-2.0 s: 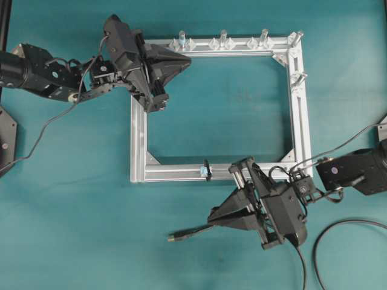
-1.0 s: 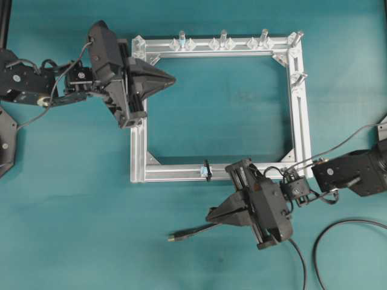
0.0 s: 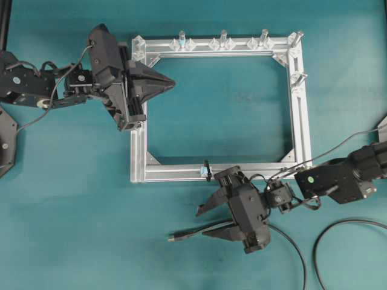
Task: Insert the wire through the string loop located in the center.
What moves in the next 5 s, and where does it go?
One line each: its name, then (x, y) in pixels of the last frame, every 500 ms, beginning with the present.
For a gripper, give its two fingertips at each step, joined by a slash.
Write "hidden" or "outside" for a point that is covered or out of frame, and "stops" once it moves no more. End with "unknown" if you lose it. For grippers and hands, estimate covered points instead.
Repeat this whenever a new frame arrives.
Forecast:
black USB cable: (289, 239) (289, 239) (289, 239) (290, 239) (290, 239) (292, 238) (294, 237) (298, 236) (304, 233) (310, 224) (315, 214)
robot's left gripper: (172, 82)/(173, 86) (170, 85)/(171, 89) (170, 85)/(171, 89) (171, 87)/(172, 91) (171, 88)/(172, 92) stops
robot's right gripper: (206, 240)/(197, 217) (200, 245)/(191, 222) (201, 247)/(193, 225) (200, 240)/(198, 234) (200, 240)/(198, 234) (201, 238)/(198, 232) (205, 234)/(202, 227) (211, 232)/(208, 225) (222, 227)/(220, 221) (237, 205)/(235, 198) (249, 179)/(248, 172)

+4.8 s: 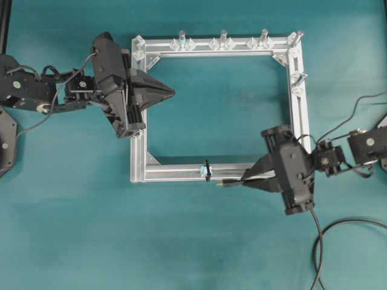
black USB cable: (314, 216) (316, 212) (317, 209) (315, 209) (309, 210) (298, 210) (293, 211) stops
robot's left gripper: (172, 91)/(173, 95) (172, 91)/(173, 95) (171, 92)/(172, 96) (171, 94)/(172, 98) (171, 96)/(172, 100) (171, 97)/(172, 101) (170, 99)/(171, 103) (168, 101)/(169, 105) (171, 119)/(172, 123) (168, 154)/(168, 158) (170, 149)/(169, 170)
robot's right gripper: (244, 188)/(243, 182) (252, 174)/(250, 167) (252, 174)/(250, 167) (250, 174)/(249, 167) (239, 175)/(237, 169) (221, 174)/(220, 167) (215, 174)/(214, 167) stops

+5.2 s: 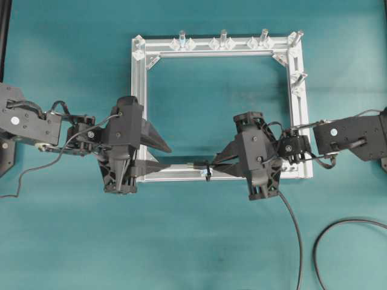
robot's left gripper: (170, 146)/(168, 174) (174, 146)/(171, 183) (197, 157)/(194, 194) (198, 142)/(197, 178) (197, 142)/(197, 178) (197, 150)/(195, 186) (194, 162)/(194, 174) (198, 164)/(198, 175) (192, 162)/(191, 171) stops
robot's right gripper: (214, 171)/(213, 165) (214, 171)/(213, 165) (214, 171)/(213, 165) (214, 171)/(213, 165) (213, 171)/(213, 165) (213, 171)/(213, 165) (213, 171)/(213, 165) (213, 172)/(213, 165) (213, 171)/(212, 165) (215, 172)/(215, 162) (215, 183)/(213, 152)

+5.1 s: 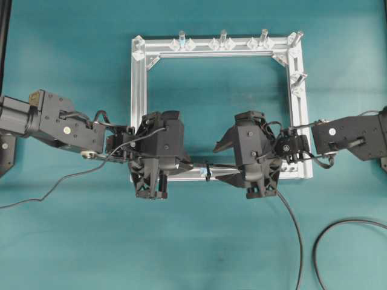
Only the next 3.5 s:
black USB cable: (290, 211) (283, 210) (261, 209) (248, 208) (238, 206) (234, 206) (239, 206) (244, 207)
robot's left gripper: (191, 163)/(191, 170) (182, 162)/(182, 169) (157, 159)/(156, 167) (128, 157)/(128, 164) (106, 154)/(106, 161) (101, 158)/(101, 165) (105, 161)/(105, 168) (105, 154)/(105, 177)
robot's right gripper: (215, 183)/(213, 152) (217, 182)/(214, 151) (220, 183)/(218, 151) (227, 182)/(224, 150) stops

